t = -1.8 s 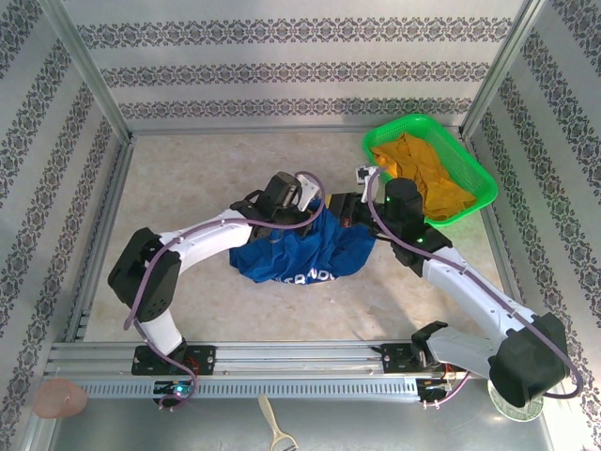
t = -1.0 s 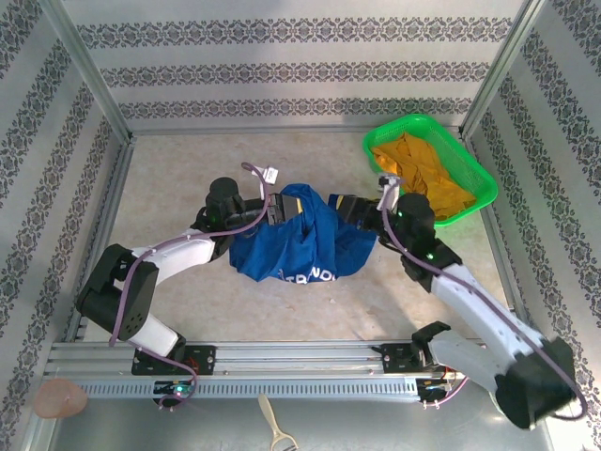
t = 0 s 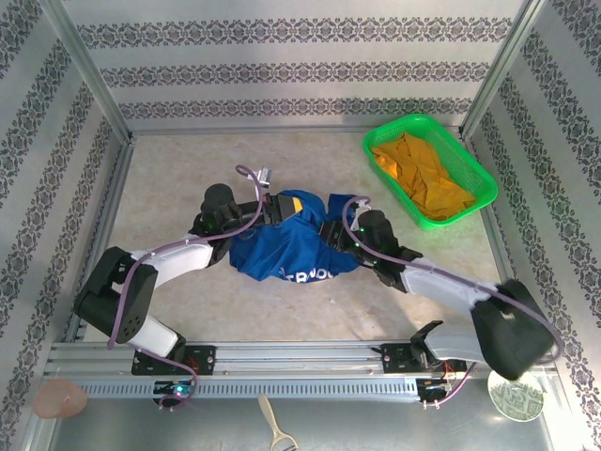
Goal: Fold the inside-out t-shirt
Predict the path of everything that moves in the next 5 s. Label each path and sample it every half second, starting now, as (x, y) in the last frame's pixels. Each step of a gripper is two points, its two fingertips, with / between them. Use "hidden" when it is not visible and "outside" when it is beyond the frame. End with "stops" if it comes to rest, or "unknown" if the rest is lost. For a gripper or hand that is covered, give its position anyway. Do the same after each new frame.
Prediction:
robot's left gripper: (304, 204)/(304, 203) (302, 201)/(303, 201) (293, 198)/(294, 197) (262, 201)/(272, 199) (284, 219)/(292, 221) (294, 217)/(302, 219) (304, 208)/(304, 208) (306, 182)/(306, 182) (305, 177)/(305, 177) (321, 266)/(327, 266) (279, 231)/(296, 230)
robot's right gripper: (323, 227)/(332, 230) (320, 212)/(339, 211) (314, 203)/(314, 203) (308, 199)/(308, 199) (313, 200)/(313, 199) (313, 198)/(313, 198) (314, 200)/(315, 200) (322, 192)/(331, 196) (326, 198)/(342, 196) (358, 200)/(375, 206) (324, 242)/(343, 240)

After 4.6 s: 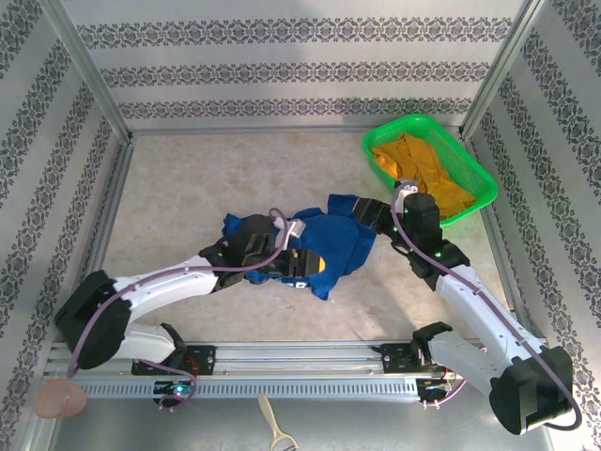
robot's left gripper: (313, 265)/(324, 265) (273, 234)/(291, 233) (270, 238)/(288, 236) (283, 243)/(301, 242) (300, 234)/(316, 233) (301, 239)/(301, 239) (286, 254)/(286, 254) (285, 254)/(285, 254) (268, 240)/(276, 241) (279, 245)/(291, 249) (289, 243)/(302, 249)
robot's right gripper: (358, 203)/(375, 208) (316, 251)/(335, 248) (321, 254)/(322, 254) (330, 232)/(331, 232) (329, 235)/(329, 235) (349, 230)/(350, 230) (320, 247)/(337, 246) (317, 243)/(318, 242) (305, 237)/(305, 237) (308, 237)/(308, 236) (309, 233)/(309, 233)

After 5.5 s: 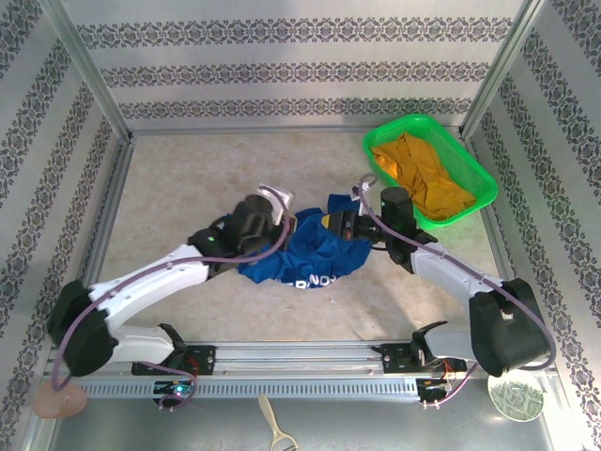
robot's left gripper: (293, 219)/(293, 219) (292, 223)/(303, 229) (305, 237)/(318, 247) (307, 229)/(307, 229) (303, 238)/(304, 238) (309, 246)/(309, 246) (312, 241)/(312, 241) (315, 238)/(316, 239) (297, 217)/(319, 234) (235, 218)/(266, 220) (223, 234)/(253, 233)
robot's right gripper: (323, 220)/(323, 220) (327, 211)/(327, 212) (324, 215)/(325, 215) (324, 221)/(325, 221) (325, 218)/(329, 220) (336, 223)/(349, 221) (312, 244)/(321, 238) (314, 243)/(325, 236) (335, 236)/(347, 230) (328, 280)/(342, 278) (325, 281)/(339, 282)

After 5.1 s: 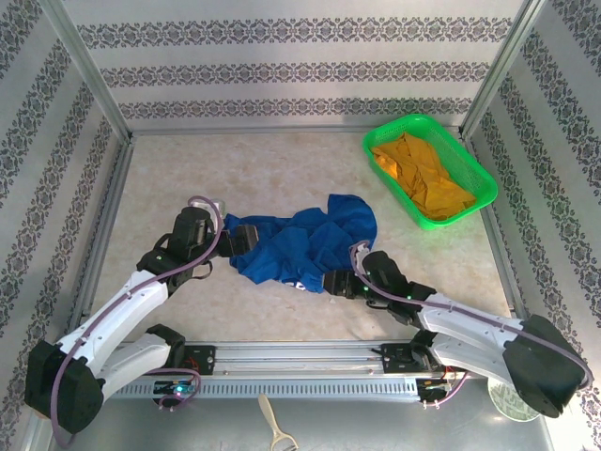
blue t-shirt: (303, 244) (306, 243) (309, 242) (311, 241) (308, 219) (297, 106) (300, 170) (301, 208) stops
robot's left gripper: (223, 234)/(252, 232) (220, 235)/(249, 231) (229, 250)/(255, 243) (220, 241)/(240, 236) (236, 229)/(236, 229) (172, 44)/(172, 44) (219, 196)/(220, 196) (214, 212)/(223, 204) (231, 241)/(245, 239) (224, 246)/(243, 245) (232, 243)/(241, 242)
robot's right gripper: (323, 279)/(337, 280) (327, 266)/(327, 267) (370, 233)/(370, 234) (380, 250)/(380, 250) (378, 246)/(379, 246) (411, 69)/(411, 69) (379, 200)/(380, 201) (380, 223)/(381, 223) (380, 213)/(381, 213) stops

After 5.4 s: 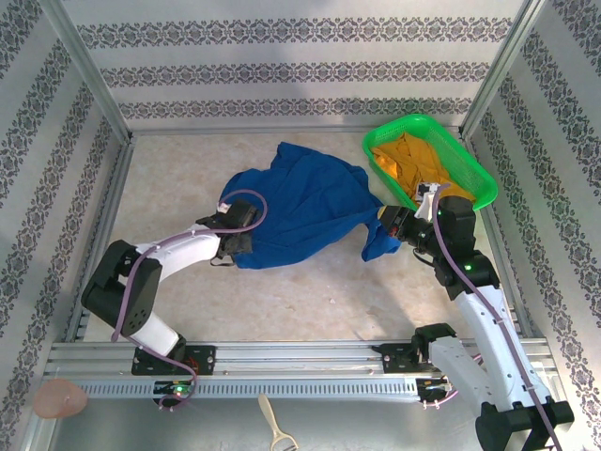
blue t-shirt: (301, 208) (319, 190) (300, 149) (307, 206) (310, 213) (313, 220) (316, 226) (316, 211) (316, 196) (321, 220) (324, 251)
robot's left gripper: (235, 243)/(235, 243) (213, 197)/(214, 196) (177, 91)/(177, 91) (211, 154)/(211, 153) (224, 203)/(235, 196) (239, 230)/(250, 226) (243, 221)/(254, 217) (246, 191)/(246, 191) (213, 138)/(213, 138) (221, 170)/(221, 170) (237, 234)/(239, 233)
robot's right gripper: (380, 210)/(380, 211) (402, 174)/(402, 174) (439, 80)/(440, 81) (394, 136)/(395, 136) (383, 183)/(383, 183) (383, 180)/(383, 180) (385, 170)/(385, 170) (403, 154)/(404, 155) (423, 142)/(423, 142) (422, 158)/(423, 158) (413, 206)/(414, 206)

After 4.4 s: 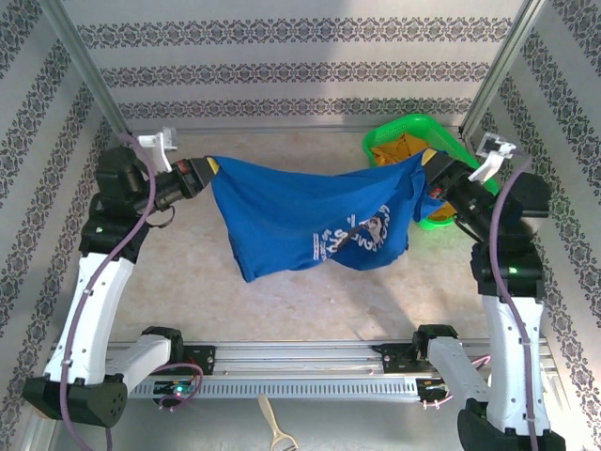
blue t-shirt: (320, 213) (324, 251) (323, 250) (323, 250) (323, 250) (320, 245) (312, 231) (311, 234) (312, 236) (314, 238) (315, 240)
robot's left gripper: (217, 163)/(217, 162) (238, 236)/(238, 236) (231, 219)/(239, 214) (264, 205)/(277, 207) (254, 215)/(267, 222) (263, 216)/(263, 216) (220, 172)/(220, 172) (219, 183)/(219, 183) (244, 203)/(245, 202) (237, 198)/(247, 193) (239, 210)/(251, 206)
robot's right gripper: (427, 151)/(427, 151) (412, 207)/(413, 208) (415, 203)/(416, 204) (415, 203)/(416, 203) (415, 202)/(415, 202) (415, 201)/(415, 201) (412, 200)/(413, 201) (404, 195)/(404, 196) (399, 205)/(399, 205) stops

